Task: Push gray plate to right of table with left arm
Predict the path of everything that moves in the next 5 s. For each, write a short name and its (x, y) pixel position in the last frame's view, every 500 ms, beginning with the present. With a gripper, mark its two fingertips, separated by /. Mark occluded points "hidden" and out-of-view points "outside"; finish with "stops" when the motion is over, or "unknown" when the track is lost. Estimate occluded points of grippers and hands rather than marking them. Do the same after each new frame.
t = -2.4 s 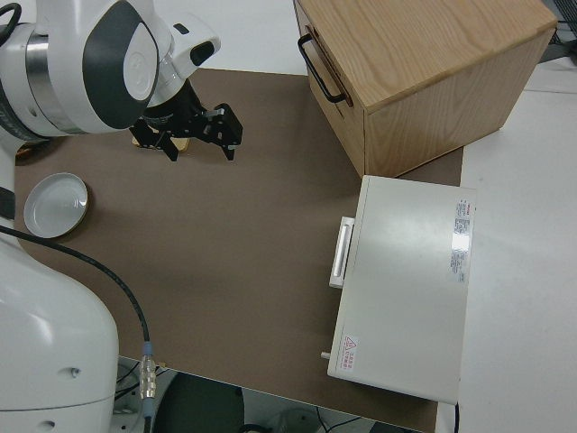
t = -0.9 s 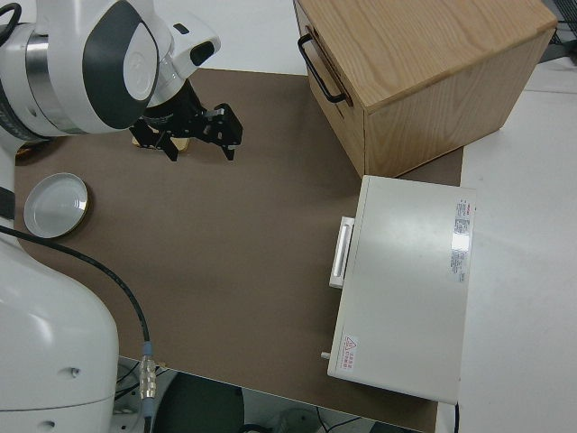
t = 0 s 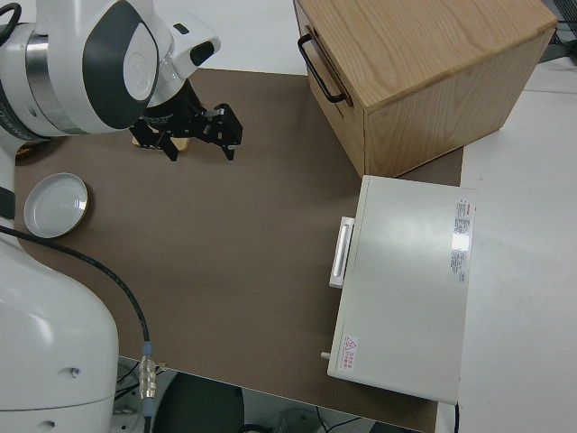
gray plate: (56, 206) (56, 206) (56, 206) (56, 206) (56, 206) (58, 206) (62, 208) (68, 210) (84, 212) (106, 214) (128, 216)
left gripper: outside outside (17, 204)/(2, 219) (30, 209)/(12, 223) (41, 213)/(22, 226) (37, 215)/(29, 222) (37, 217)/(34, 220) (42, 217)/(40, 221) (58, 220)/(56, 224) (80, 224)/(78, 228) (102, 228)/(100, 232)

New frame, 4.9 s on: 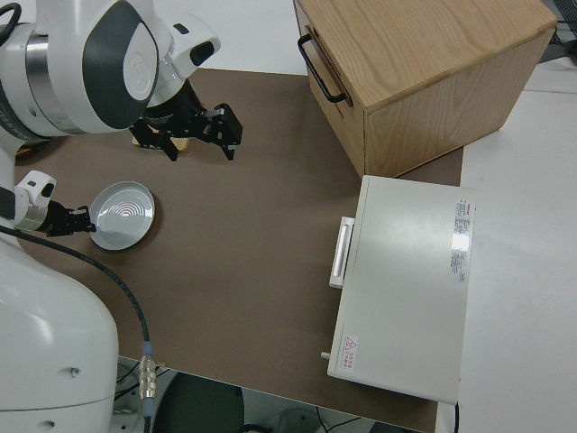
gray plate: (122, 216) (145, 218) (169, 220) (192, 224) (213, 230) (225, 233) stops
left gripper: (96, 227)/(94, 231) (119, 231)/(117, 234) (142, 234)/(140, 238) (164, 239)/(162, 242) (185, 245)/(183, 249) (198, 246)/(191, 252) (203, 239)/(186, 251) (208, 232)/(181, 250) (196, 213)/(163, 232) (169, 185)/(134, 201) outside

